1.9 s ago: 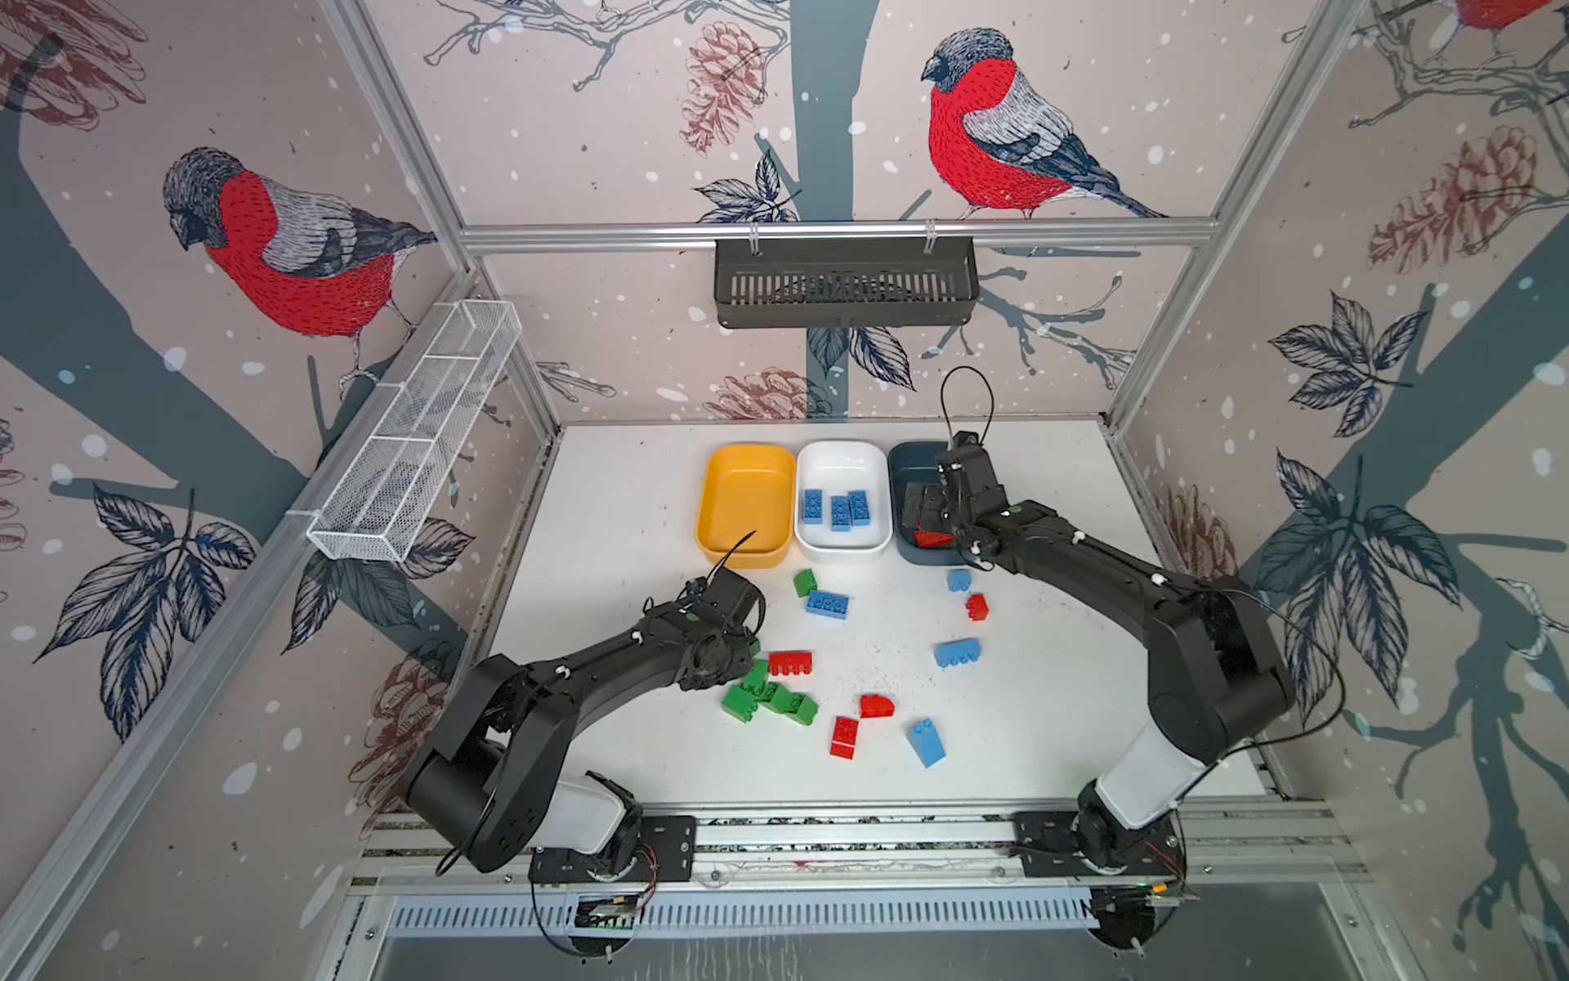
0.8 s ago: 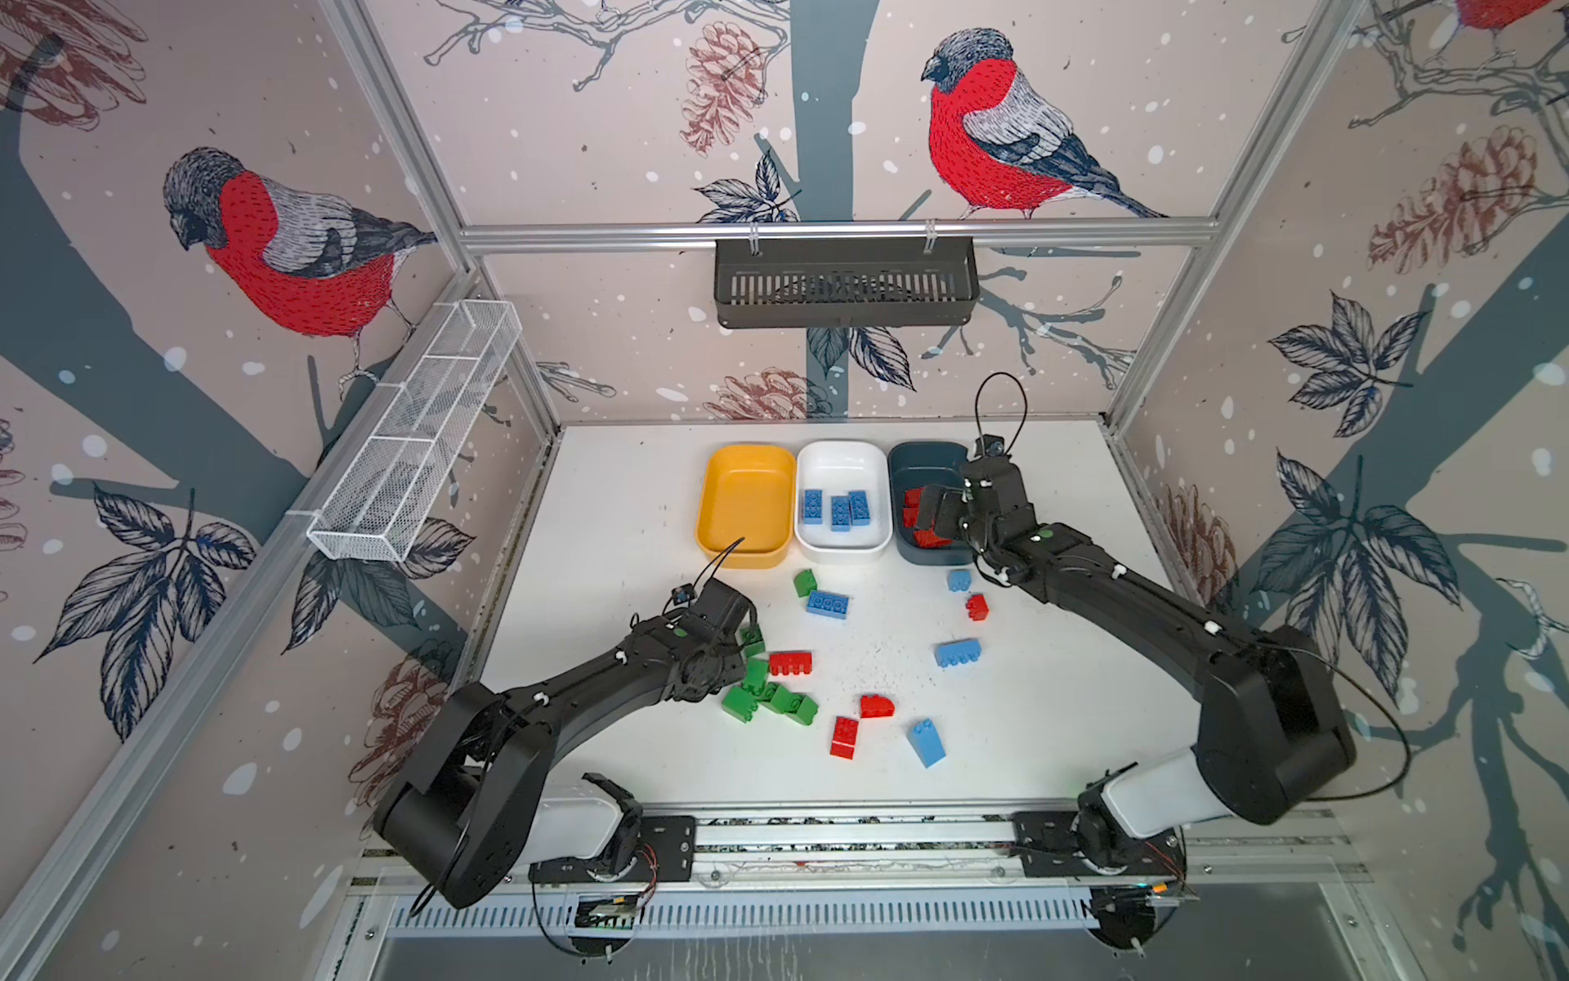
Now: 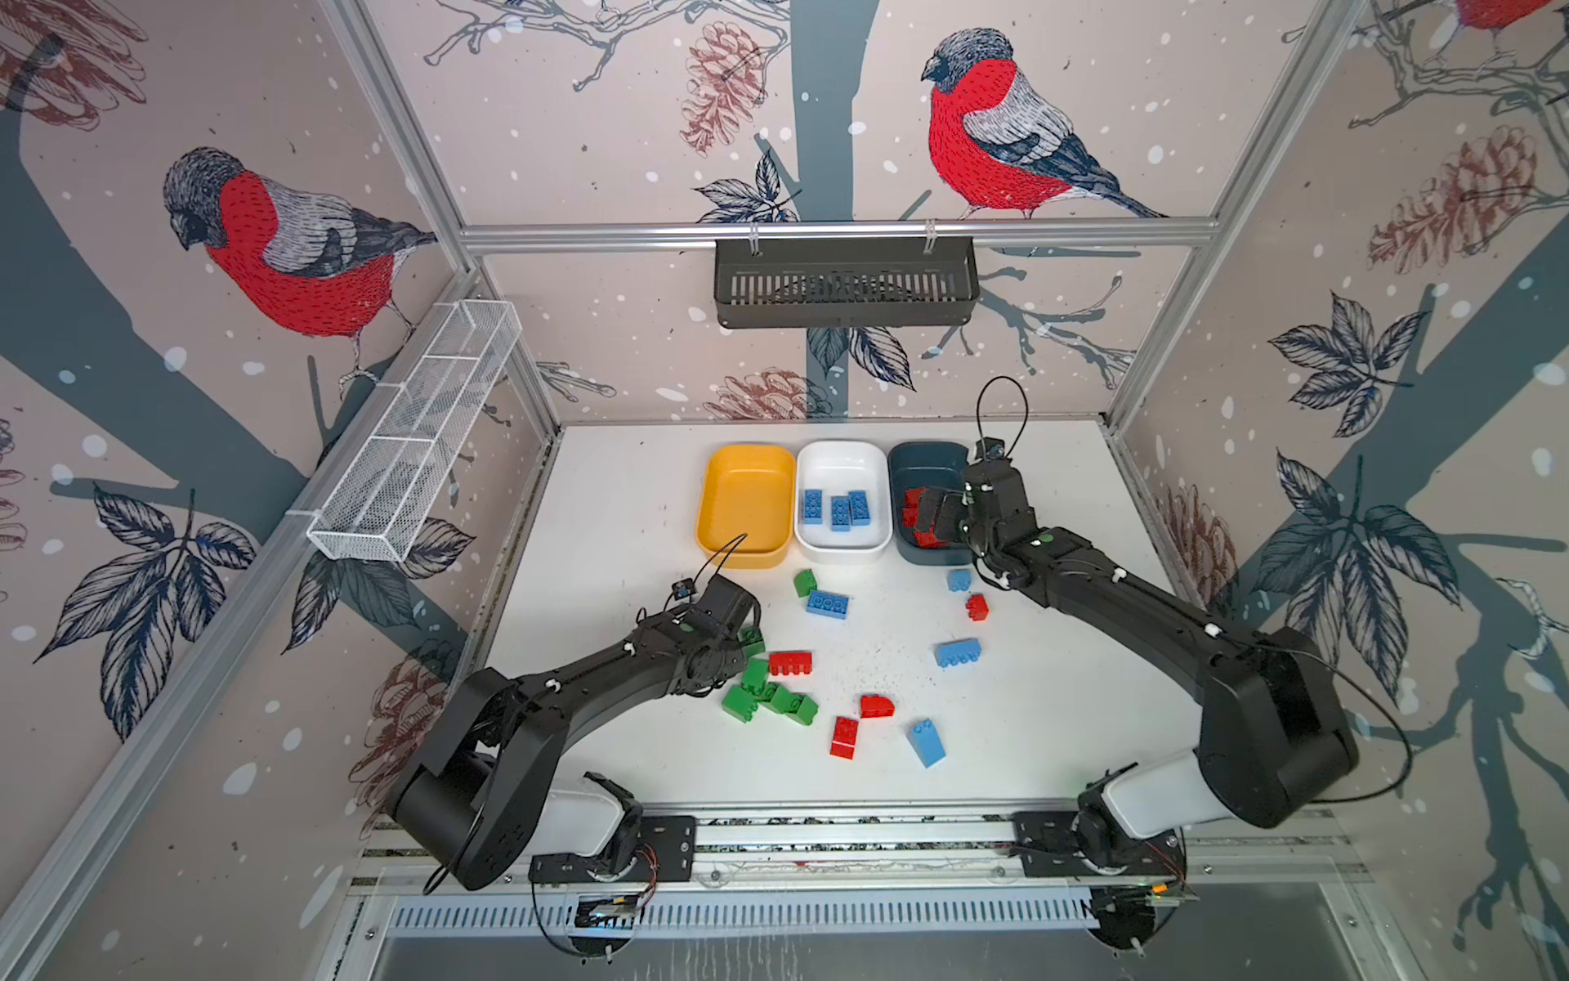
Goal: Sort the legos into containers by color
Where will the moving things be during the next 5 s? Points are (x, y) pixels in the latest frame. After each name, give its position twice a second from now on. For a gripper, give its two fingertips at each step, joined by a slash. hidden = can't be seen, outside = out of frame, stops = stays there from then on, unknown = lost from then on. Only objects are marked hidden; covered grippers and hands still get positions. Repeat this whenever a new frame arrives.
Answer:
green lego brick: (750, 640) (750, 640) (750, 640) (750, 640) hidden hidden hidden hidden (770, 527) hidden (767, 520)
left gripper: (718, 679)/(738, 670) (758, 595)/(778, 586) (820, 534)/(839, 526) (790, 598)/(816, 586) (739, 651)/(777, 637) (748, 628)/(778, 616) (763, 584)/(785, 574) (768, 537)/(791, 524) (754, 538)/(784, 520) (746, 544)/(778, 525) (742, 548)/(774, 526)
right gripper: (929, 493)/(924, 527) (924, 527)/(925, 564) (904, 564)/(911, 601) (909, 564)/(914, 601) (903, 557)/(905, 594) (904, 557)/(908, 595) (896, 561)/(903, 600) (849, 589)/(868, 628) (803, 607)/(823, 647) stops

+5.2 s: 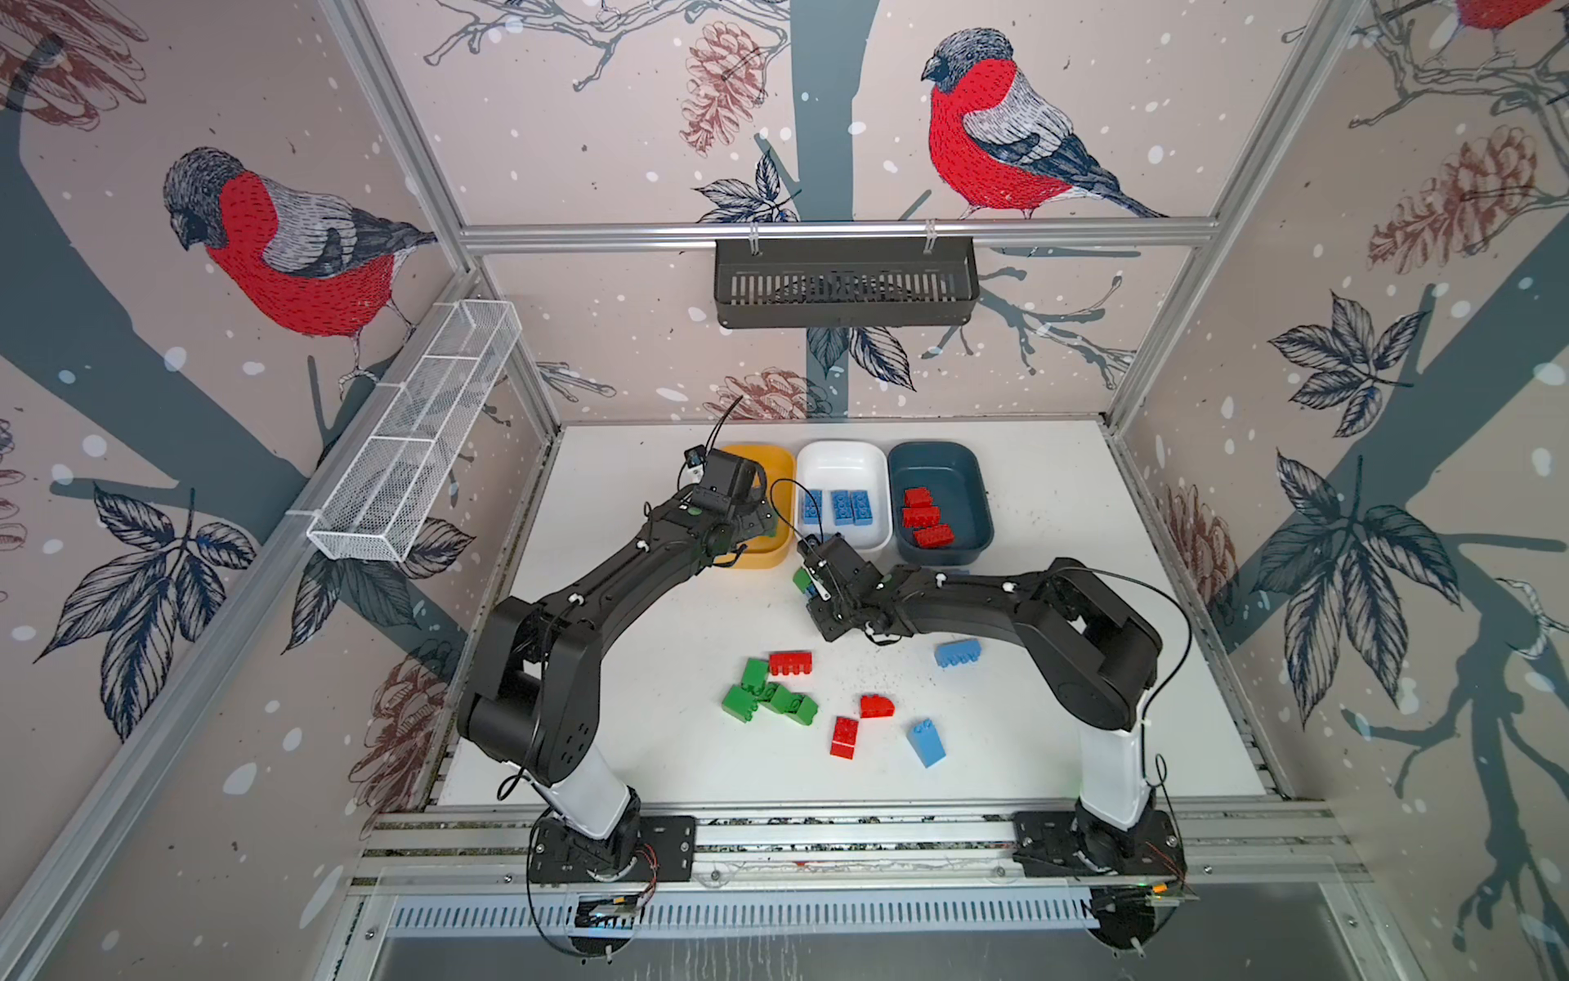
blue lego brick: hidden (836, 564) (851, 530) (841, 495) hidden (831, 495) stops
left gripper: (740, 549)/(772, 527) (736, 557)/(770, 533) (731, 567)/(767, 540) (721, 611)/(760, 584) (713, 645)/(753, 618) (727, 683)/(766, 660) (723, 719)/(762, 703) (725, 721)/(761, 708) (730, 715)/(762, 704) (737, 681)/(765, 670) (753, 571)/(773, 558)
right gripper: (811, 596)/(829, 633) (829, 567)/(842, 600) (848, 537)/(856, 569) (836, 503)/(843, 532) (811, 473)/(816, 505) (819, 499)/(829, 537) (833, 503)/(841, 542) (842, 504)/(849, 543) (850, 505)/(855, 544) (848, 513)/(854, 553) (828, 542)/(837, 582)

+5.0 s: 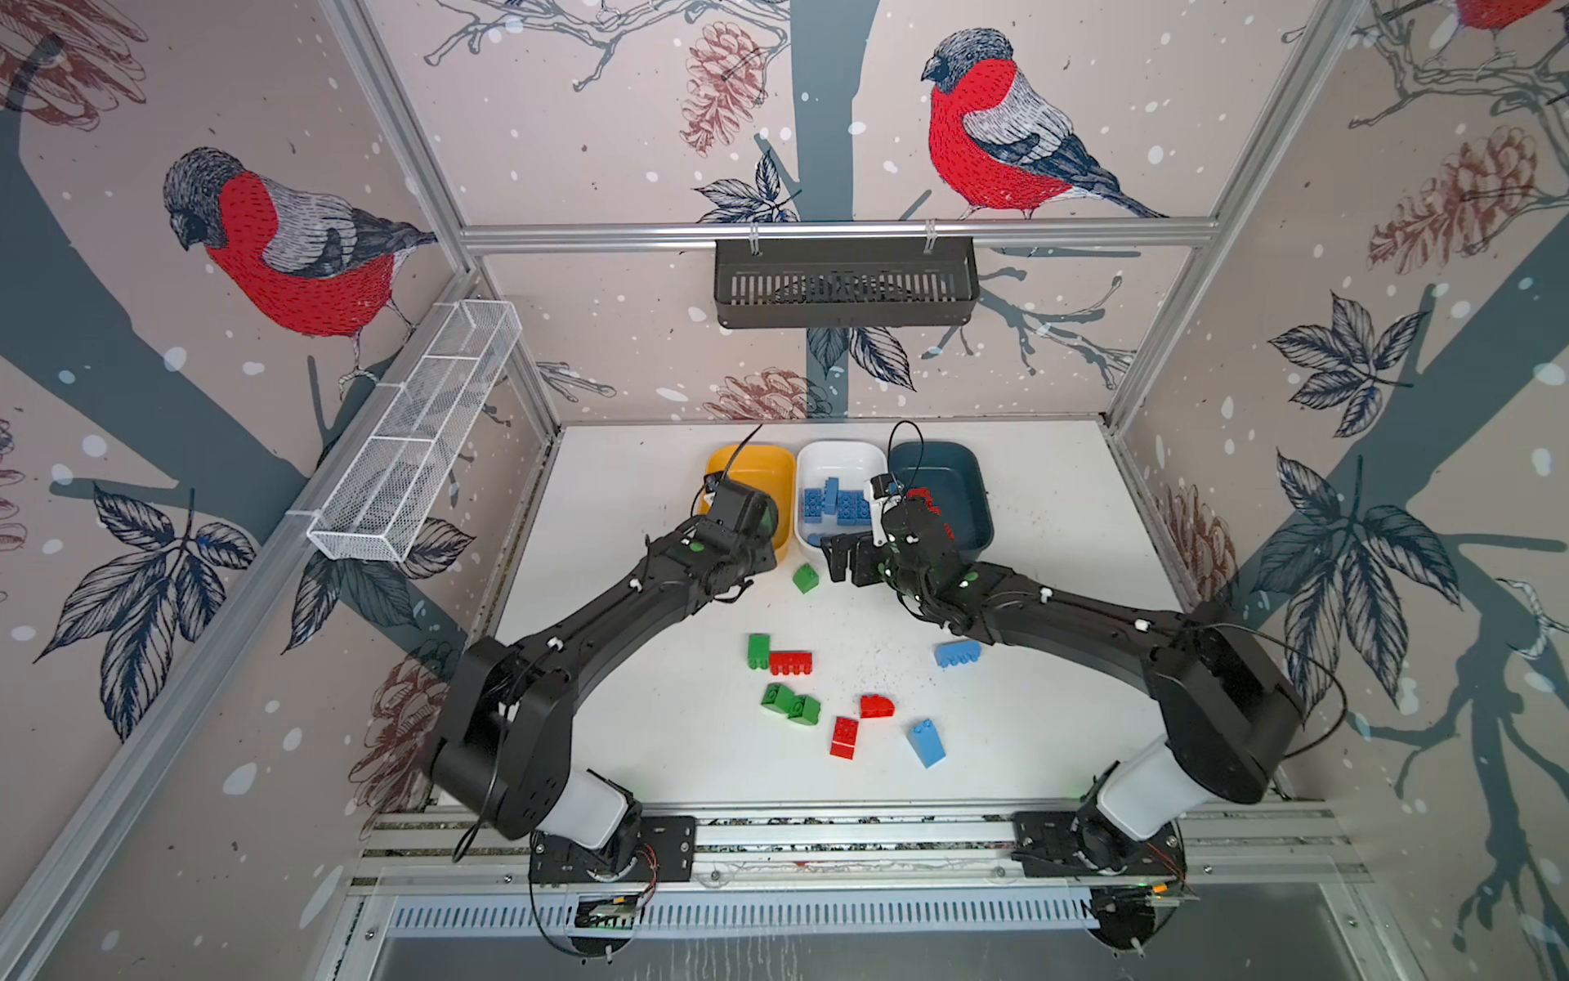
small green lego brick: (804, 579) (804, 579) (804, 579) hidden hidden hidden hidden hidden hidden hidden (775, 490)
left gripper: (753, 574)/(772, 562) (758, 527)/(784, 515) (780, 570)/(808, 561) (792, 586)/(820, 583) (795, 589)/(824, 592) (799, 596)/(825, 601) (802, 594)/(822, 599) (776, 558)/(795, 554) (755, 510)/(775, 501) (746, 501)/(770, 486) (735, 507)/(764, 485)
right gripper: (824, 542)/(833, 581) (885, 544)/(887, 586) (898, 538)/(901, 582) (909, 534)/(909, 577) (921, 533)/(918, 575) (925, 532)/(920, 574) (920, 536)/(917, 578) (897, 569)/(905, 611) (873, 643)/(898, 681) (866, 677)/(887, 714) (863, 692)/(876, 728)

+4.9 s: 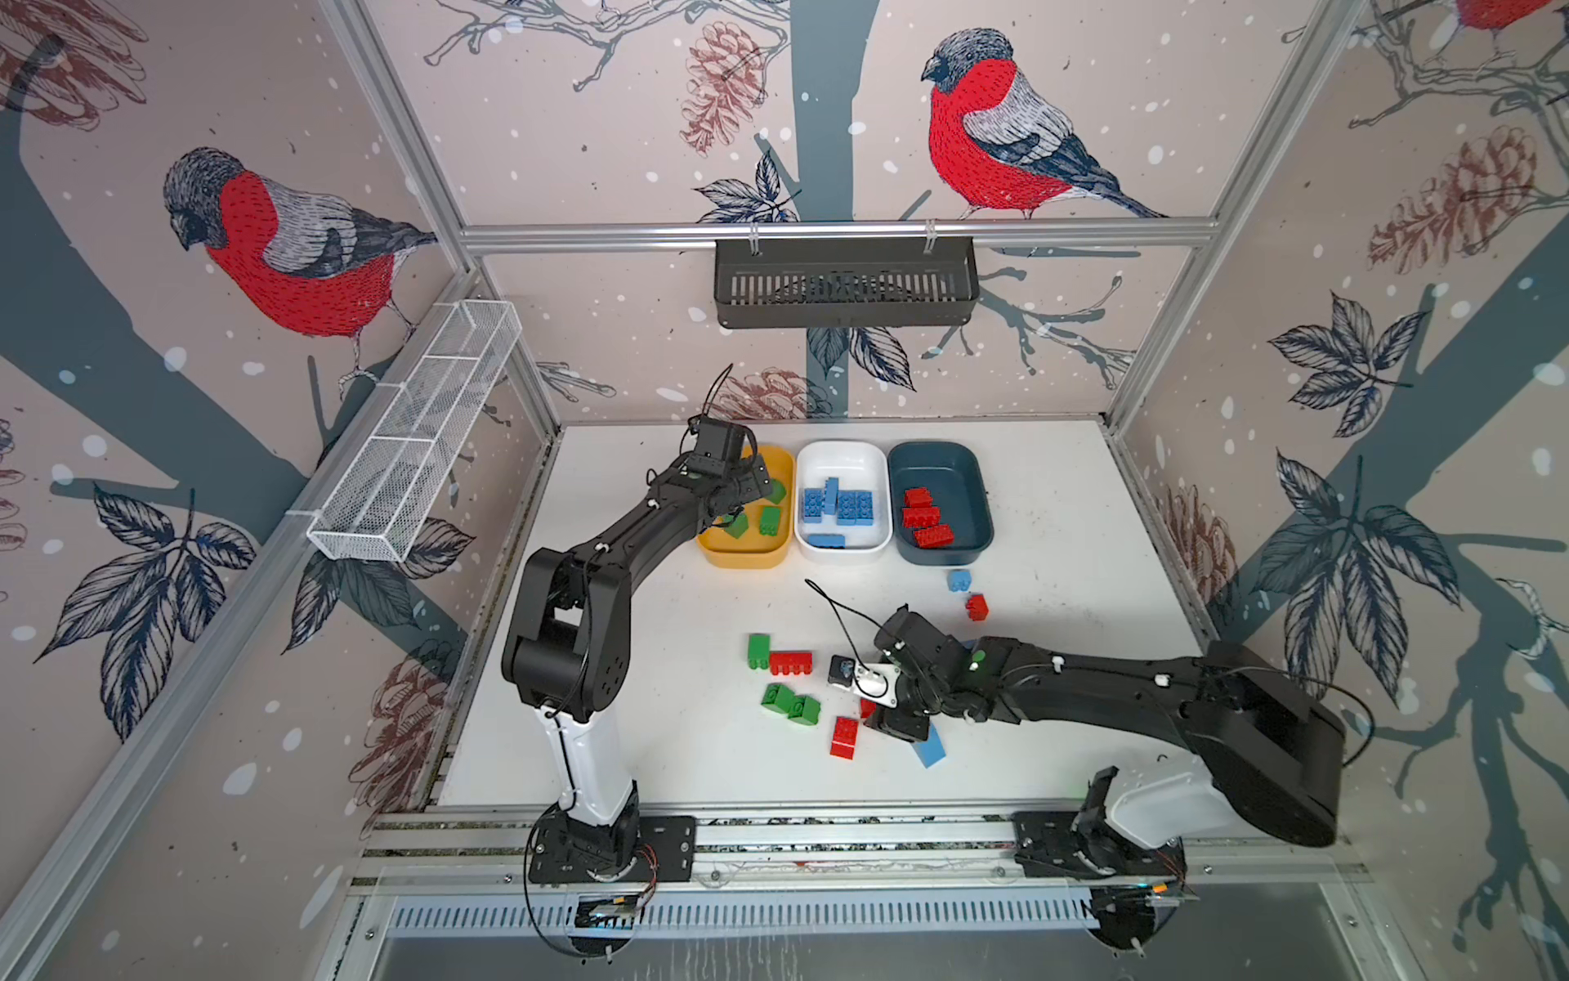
rounded red lego brick: (875, 706) (875, 706) hidden (897, 601) hidden hidden hidden (956, 490) stops
left gripper: (738, 505)/(767, 483) (713, 520)/(740, 495) (699, 527)/(726, 503) (740, 551)/(768, 531) (799, 594)/(831, 579) (809, 607)/(842, 597) (818, 618)/(852, 610) (824, 616)/(859, 606) (823, 615)/(858, 605) (810, 614)/(844, 601) (796, 612)/(830, 597)
right gripper: (863, 692)/(875, 728) (865, 694)/(878, 728) (873, 689)/(885, 719) (914, 566)/(924, 595) (961, 490)/(961, 517) (942, 492)/(941, 524) (931, 515)/(929, 552) (943, 607)/(944, 647) (917, 626)/(920, 667) (894, 592)/(900, 632) (871, 557)/(879, 597)

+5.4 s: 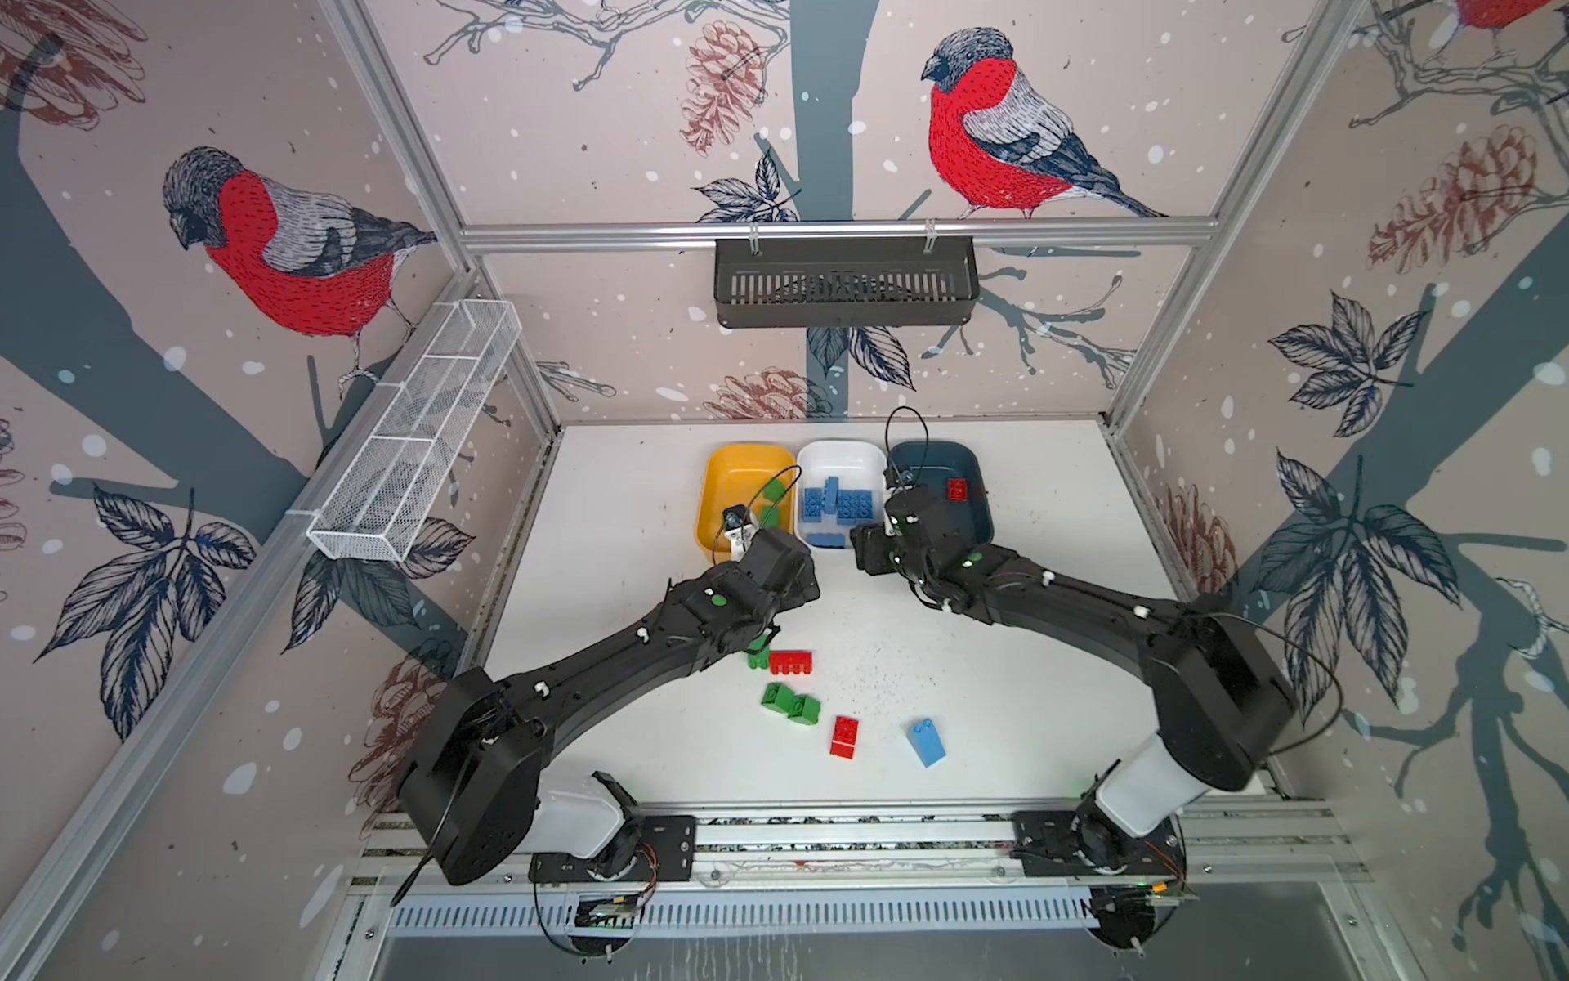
green lego brick: (758, 650) (758, 650) (758, 650) hidden hidden hidden hidden hidden hidden (762, 498) (762, 498)
left gripper: (784, 611)/(819, 594) (780, 615)/(813, 598) (775, 622)/(807, 605) (762, 640)/(797, 626) (750, 658)/(788, 647) (750, 666)/(783, 657) (761, 626)/(785, 617) (755, 559)/(777, 546) (743, 510)/(765, 496) (731, 510)/(757, 490) (720, 534)/(747, 512)
right gripper: (853, 530)/(863, 569) (846, 524)/(855, 565) (844, 520)/(852, 562) (861, 521)/(870, 564) (877, 522)/(889, 565) (880, 529)/(894, 573) (866, 560)/(886, 604) (844, 601)/(871, 642) (815, 638)/(848, 671) (793, 647)/(814, 683) (787, 651)/(801, 680)

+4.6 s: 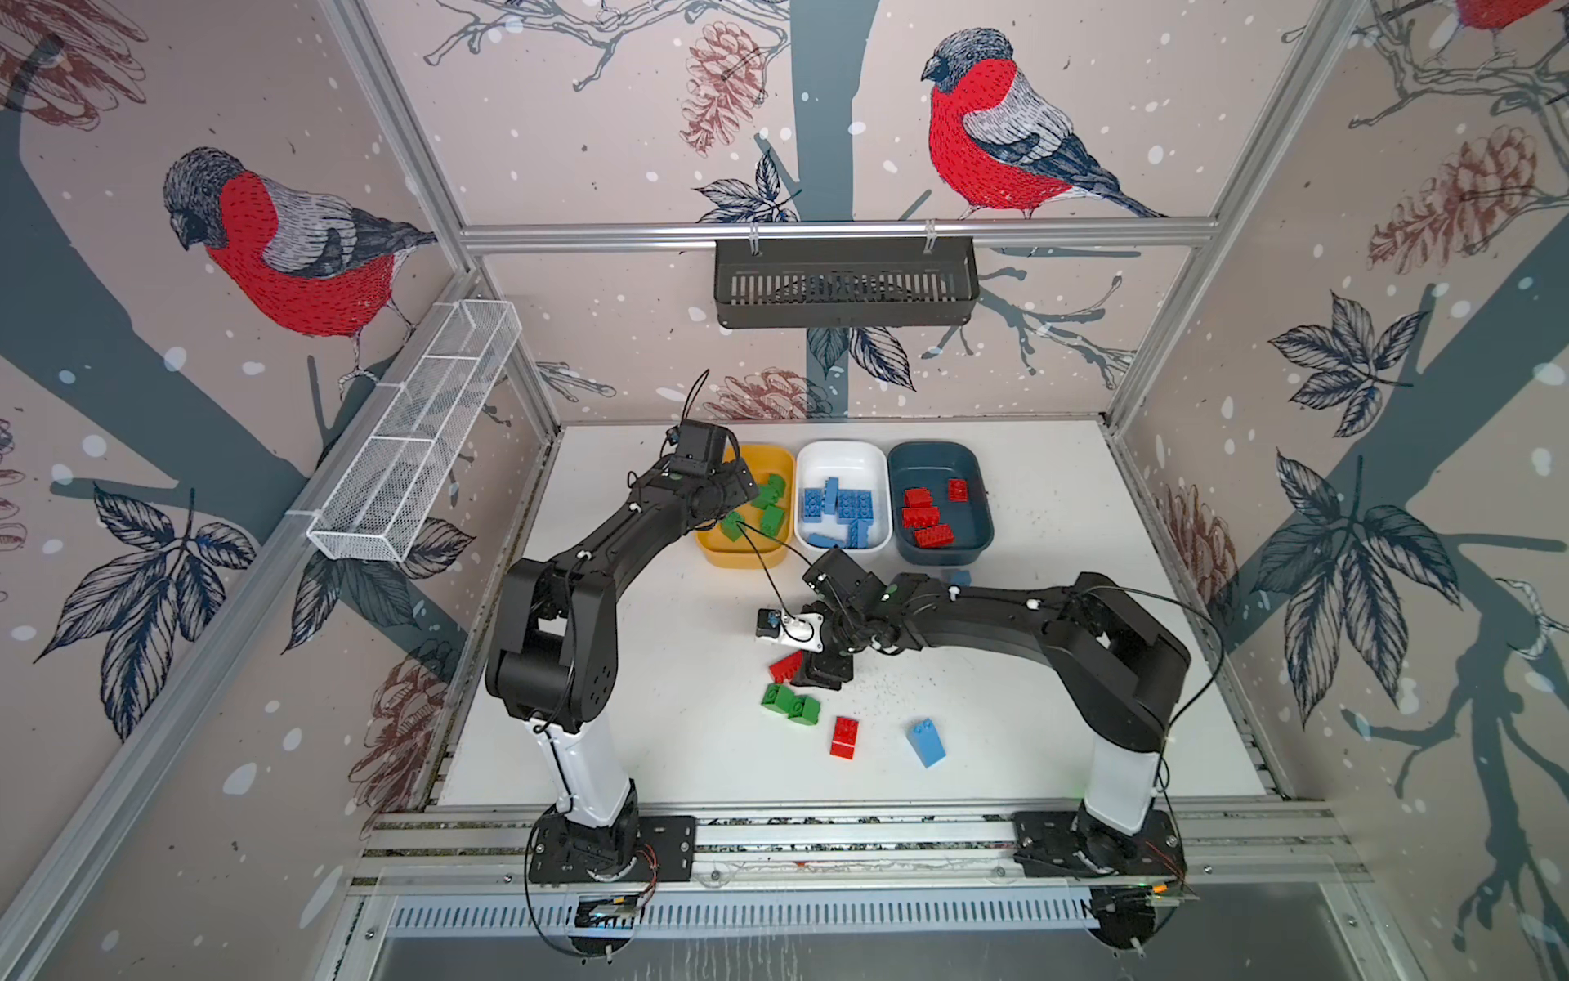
long red lego brick: (789, 665) (789, 665) (799, 645) (874, 590) (949, 535) (945, 518) (920, 514) stops
left gripper: (728, 513)/(755, 490) (718, 540)/(745, 517) (718, 542)/(745, 520) (742, 552)/(771, 532) (765, 562)/(797, 544) (750, 622)/(790, 601) (741, 681)/(787, 653) (742, 708)/(788, 684) (751, 707)/(791, 694) stops
right gripper: (789, 647)/(807, 684) (787, 652)/(799, 679) (792, 638)/(807, 665) (869, 585)/(879, 614) (946, 532)/(951, 564) (950, 496)/(950, 529) (933, 482)/(933, 517) (932, 492)/(932, 529) stops

